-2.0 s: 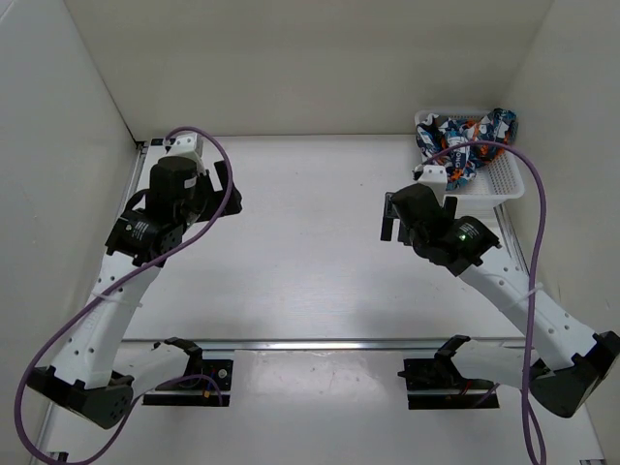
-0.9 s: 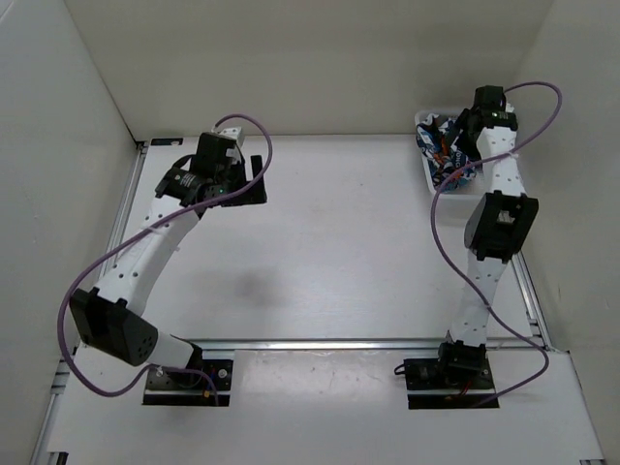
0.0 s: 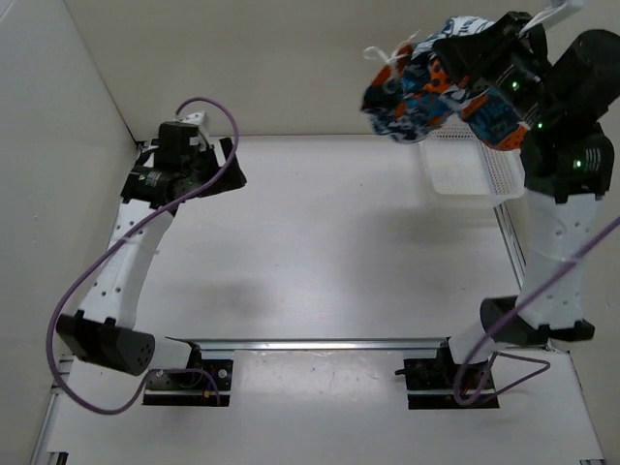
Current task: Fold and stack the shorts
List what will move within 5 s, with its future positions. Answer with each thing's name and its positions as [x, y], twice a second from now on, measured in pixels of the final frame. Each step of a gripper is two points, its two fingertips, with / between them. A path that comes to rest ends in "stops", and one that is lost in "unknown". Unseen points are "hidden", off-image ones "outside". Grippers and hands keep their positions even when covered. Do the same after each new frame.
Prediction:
colorful patterned shorts: [441, 87] [341, 254] [339, 257] [338, 256] [324, 245] [287, 152] [320, 180] [332, 190] [332, 190] [331, 190] [308, 197]
robot's left gripper: [213, 187]/[245, 179] [178, 200]/[211, 187] [225, 253]/[250, 240] [246, 257]/[255, 252] [241, 227]/[241, 227] [209, 123]/[209, 123] [310, 229]/[332, 228] [228, 199]/[248, 188] [219, 209]/[239, 193] [234, 195]/[234, 195] [216, 233]/[216, 233]
robot's right gripper: [435, 41]/[435, 41] [338, 208]/[365, 210] [345, 207]/[363, 207] [285, 218]/[309, 215] [295, 203]/[295, 203] [332, 79]/[332, 79] [403, 206]/[433, 218] [374, 242]/[391, 249] [330, 249]/[353, 262] [321, 245]/[333, 262] [345, 251]/[345, 251]

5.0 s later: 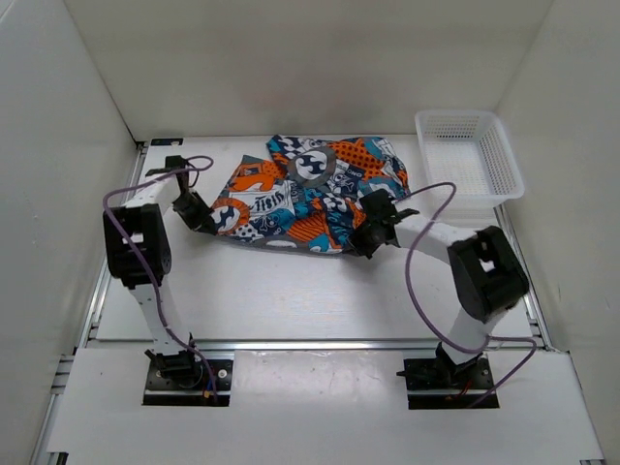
colorful patterned shorts: [308, 196] [304, 220] [304, 220] [304, 220] [300, 204] [290, 183] [281, 223] [285, 256] [284, 248] [294, 253] [304, 265]
robot's left gripper: [216, 233]/[216, 233] [217, 271]/[240, 257] [205, 287]/[224, 269] [213, 274]/[213, 274] [204, 237]/[204, 237] [153, 142]/[153, 142] [94, 170]/[94, 170] [189, 131]/[189, 131] [204, 151]/[204, 151] [207, 184]/[207, 184] [245, 287]/[245, 287]
robot's right gripper: [345, 251]/[345, 251] [369, 273]/[396, 289] [368, 282]/[387, 301] [356, 269]/[369, 283] [367, 225]/[367, 225] [402, 159]/[402, 159] [451, 177]/[451, 177] [383, 184]/[383, 184] [354, 190]/[354, 190] [368, 198]/[368, 198] [397, 244]/[397, 244]

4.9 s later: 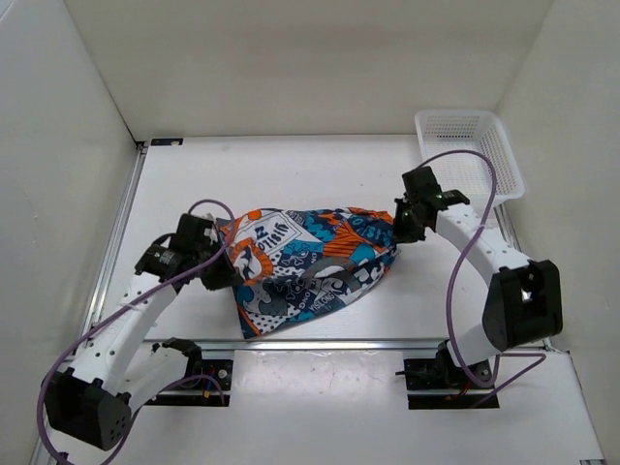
colorful patterned shorts: [302, 264] [318, 276] [320, 284] [320, 285] [314, 276] [294, 241] [312, 242] stops
robot's left gripper: [243, 280]/[243, 280] [259, 309]/[259, 309] [261, 343]/[278, 340] [249, 287]/[278, 275] [247, 278]/[271, 266] [223, 211]/[246, 198] [189, 240]/[211, 224] [217, 253]/[234, 241] [240, 250]/[240, 250] stops
robot's right gripper: [395, 240]/[395, 240] [407, 245]/[407, 245] [418, 257]/[419, 257] [405, 256]/[435, 270] [391, 257]/[406, 269] [362, 247]/[386, 263] [383, 242]/[407, 254] [388, 241]/[411, 254] [396, 242]/[396, 242] [364, 198]/[364, 198] [380, 212]/[389, 214]

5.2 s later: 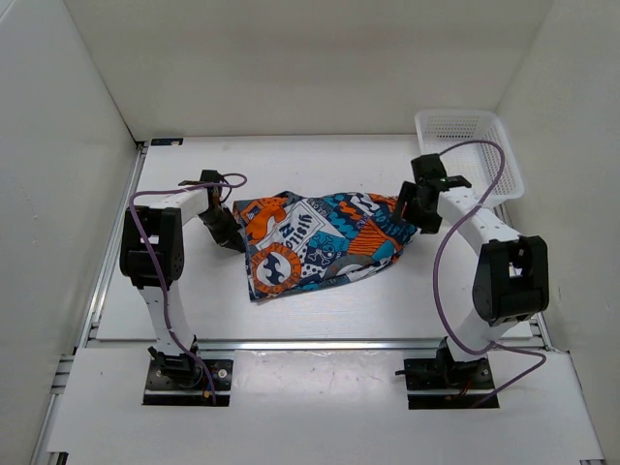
colorful patterned shorts: [317, 241] [316, 241] [316, 241] [312, 241] [298, 243] [287, 246] [286, 246] [286, 246] [282, 243] stops
robot's left gripper: [243, 250]/[243, 250] [243, 250]/[243, 250] [245, 250]/[245, 250] [245, 250]/[245, 250] [245, 250]/[245, 250] [245, 250]/[245, 250] [243, 250]/[243, 250] [248, 211]/[248, 211] [263, 241]/[263, 241] [260, 231]/[260, 231] [255, 212]/[261, 209]
robot's right gripper: [396, 223]/[420, 231] [395, 231]/[415, 244] [399, 235]/[399, 235] [392, 220]/[392, 220] [338, 209]/[338, 209] [273, 233]/[273, 233] [252, 241]/[281, 228] [324, 217]/[324, 217] [310, 226]/[310, 226] [309, 221]/[309, 221] [304, 252]/[318, 250]

